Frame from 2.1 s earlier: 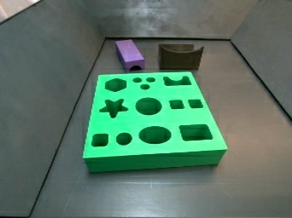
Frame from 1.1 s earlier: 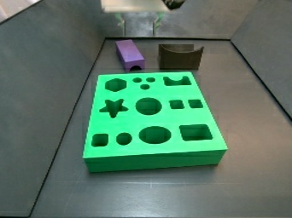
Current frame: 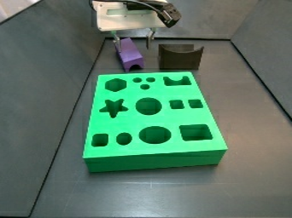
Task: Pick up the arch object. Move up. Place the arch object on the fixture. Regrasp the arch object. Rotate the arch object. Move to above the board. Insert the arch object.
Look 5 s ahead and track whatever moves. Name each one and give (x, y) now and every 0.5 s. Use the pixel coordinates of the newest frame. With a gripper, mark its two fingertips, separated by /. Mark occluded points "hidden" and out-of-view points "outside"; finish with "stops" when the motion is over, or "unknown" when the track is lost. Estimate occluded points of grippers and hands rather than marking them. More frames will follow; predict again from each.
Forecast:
purple arch block: (129, 55) (130, 56) (129, 56) (128, 56) (129, 55) (130, 51) (129, 35) (128, 18) (130, 5) (138, 4) (150, 6)
gripper: (148, 49)/(123, 51) (143, 49)/(118, 52) (134, 54)/(120, 55) (133, 53)/(122, 55) (134, 53)/(123, 55) (134, 48)/(123, 49) (134, 36)/(122, 37) (133, 20)/(121, 21) (133, 0)/(120, 1) (145, 3)/(132, 3) (156, 4)/(143, 5)

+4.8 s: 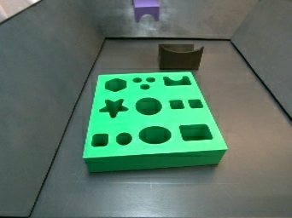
purple arch block: (146, 5) (157, 6) (170, 5) (187, 1) (188, 0) (186, 19) (185, 35) (185, 41) (183, 45) stops
gripper: (152, 4)/(139, 4) (162, 5)/(149, 6) (176, 6)/(162, 7) (189, 6)/(175, 7) (193, 6)/(179, 7) (191, 21)/(177, 21) (189, 46)/(176, 46) (189, 48)/(177, 48) (197, 46)/(170, 46) (203, 23)/(173, 23) (209, 8)/(177, 7)

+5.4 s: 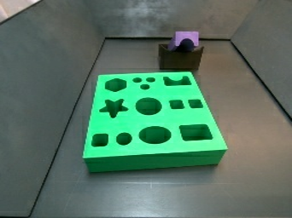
purple arch block: (182, 46) (182, 46) (182, 46) (182, 46) (182, 46) (182, 46) (182, 46) (182, 46) (179, 36) (176, 23) (171, 9)
gripper: outside outside outside outside outside outside outside (204, 20)/(172, 19) (199, 40)/(170, 40) (188, 37)/(175, 36) (178, 14)/(165, 14)

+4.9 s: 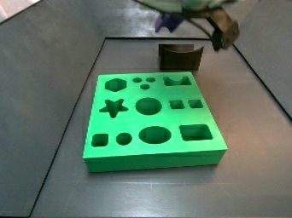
purple arch block: (172, 13) (163, 3) (151, 0) (136, 0) (131, 1) (133, 3) (133, 4) (130, 5) stops
gripper: (180, 18)/(167, 18) outside outside outside outside outside outside outside outside outside outside

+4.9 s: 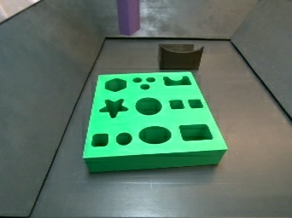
purple arch block: (128, 5) (128, 5) (129, 5) (128, 6) (127, 14) (128, 31) (128, 36) (129, 40) stops
gripper: outside outside outside outside outside (123, 22)/(136, 22) (124, 29)/(137, 29) (124, 29)/(137, 29) (116, 26)/(146, 26) (113, 3)/(145, 3) (113, 3)/(144, 0)

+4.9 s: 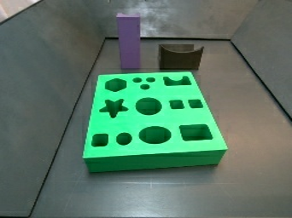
gripper: (113, 3)/(145, 1) (114, 4)/outside (118, 5)/outside (123, 6)/outside (128, 6)/outside (134, 5)/outside (139, 4)/outside (143, 3)/outside (145, 2)/(113, 1) (143, 9)/(112, 9) (143, 28)/(114, 28)

